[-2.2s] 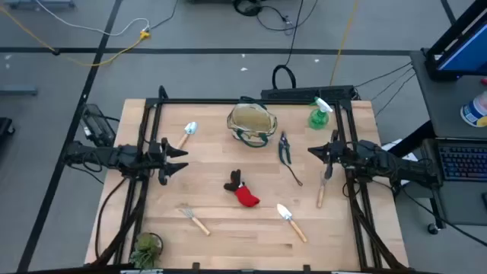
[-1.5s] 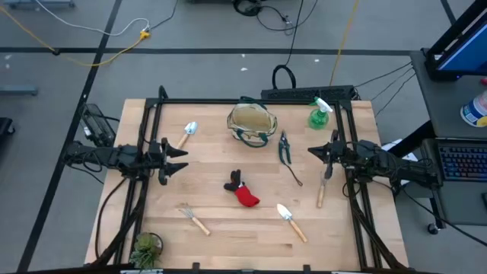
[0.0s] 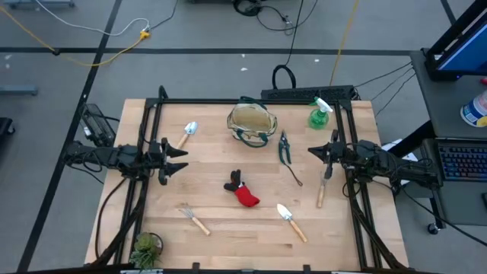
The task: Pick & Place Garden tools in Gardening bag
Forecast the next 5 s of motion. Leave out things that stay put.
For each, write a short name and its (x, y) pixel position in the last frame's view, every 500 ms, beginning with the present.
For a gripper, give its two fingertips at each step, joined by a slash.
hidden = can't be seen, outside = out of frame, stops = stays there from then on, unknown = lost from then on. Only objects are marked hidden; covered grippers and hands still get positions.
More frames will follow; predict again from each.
robot's right gripper: (308, 150)/(308, 150) (309, 147)/(309, 147) (309, 147)/(309, 147) (313, 139)/(313, 139) (322, 129)/(322, 129) (318, 122)/(318, 122) (318, 102)/(318, 101) (322, 98)/(327, 96) (319, 108)/(330, 102) stops

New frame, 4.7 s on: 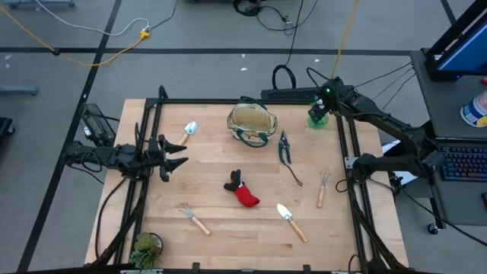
green spray bottle: (320, 115) (320, 115) (320, 115) (321, 115) (309, 108) (287, 93) (273, 100) (259, 107) (259, 113) (262, 117) (262, 118)
robot's right gripper: (315, 107)/(327, 99) (315, 110)/(326, 103) (317, 108)/(324, 104) (318, 106)/(321, 105) (312, 104)/(314, 103) (302, 86)/(302, 85) (283, 94)/(283, 93) (266, 101)/(266, 99) (266, 109)/(266, 107) (265, 117)/(265, 115) (265, 118)/(265, 115)

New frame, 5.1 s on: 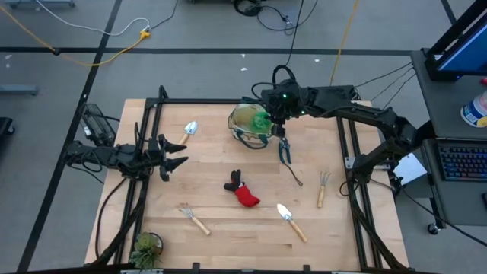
green spray bottle: (263, 119) (262, 119) (252, 123) stops
robot's right gripper: (265, 118)/(265, 115) (263, 117)/(264, 113) (263, 117)/(264, 111) (263, 116)/(264, 110) (259, 141)/(258, 134) (253, 159)/(253, 152) (246, 181)/(247, 174) (243, 187)/(246, 177) (240, 189)/(246, 180) (238, 189)/(245, 180) (235, 189)/(241, 180)

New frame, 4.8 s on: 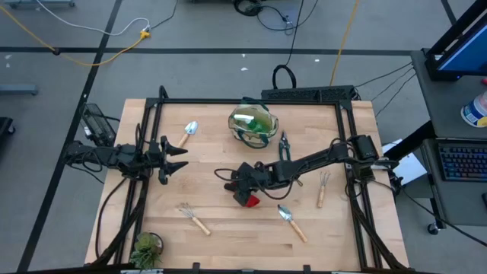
red and black gardening gloves: (242, 190) (243, 191) (244, 192) (235, 184) (239, 138) (249, 119) (255, 114) (257, 115) stops
robot's right gripper: (236, 189)/(242, 180) (234, 190)/(240, 182) (236, 188)/(238, 185) (223, 182)/(224, 182) (232, 130)/(232, 130) (242, 102)/(243, 101) (250, 104)/(250, 103) (254, 104)/(255, 104) (252, 106)/(253, 106) (251, 108)/(254, 104) (250, 110)/(255, 103)

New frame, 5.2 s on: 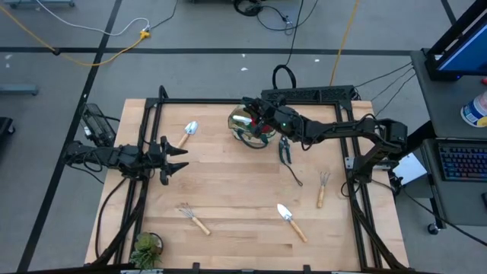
robot's right gripper: (249, 110)/(255, 103) (255, 115)/(256, 113) (254, 116)/(254, 116) (250, 118)/(251, 117) (247, 121)/(252, 115) (245, 114)/(250, 108) (248, 123)/(252, 116) (264, 149)/(264, 148) (282, 173)/(282, 173) (314, 196)/(314, 196) (329, 203)/(329, 203)

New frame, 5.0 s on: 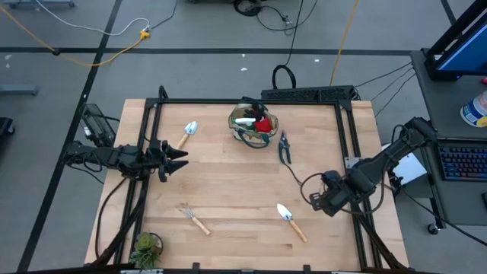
hand rake with wooden handle: (322, 190) (322, 190) (322, 190) (322, 190) (324, 190) (324, 190) (322, 190) (319, 190) (304, 186) (286, 169) (275, 138)
robot's left gripper: (188, 154)/(188, 162) (188, 154)/(188, 162) (188, 154)/(188, 162) (188, 154)/(188, 162) (188, 154)/(188, 162) (188, 154)/(188, 162) (188, 154)/(188, 162) (188, 154)/(188, 162) (188, 153)/(187, 159) (186, 149)/(182, 153) (183, 141)/(179, 144)
robot's right gripper: (329, 203)/(329, 203) (331, 201)/(331, 201) (323, 203)/(329, 201) (322, 201)/(332, 200) (318, 201)/(327, 201) (317, 195)/(326, 197) (317, 197)/(324, 198) (317, 199)/(320, 199) (297, 195)/(299, 195) (277, 179)/(279, 178) (265, 142)/(267, 139)

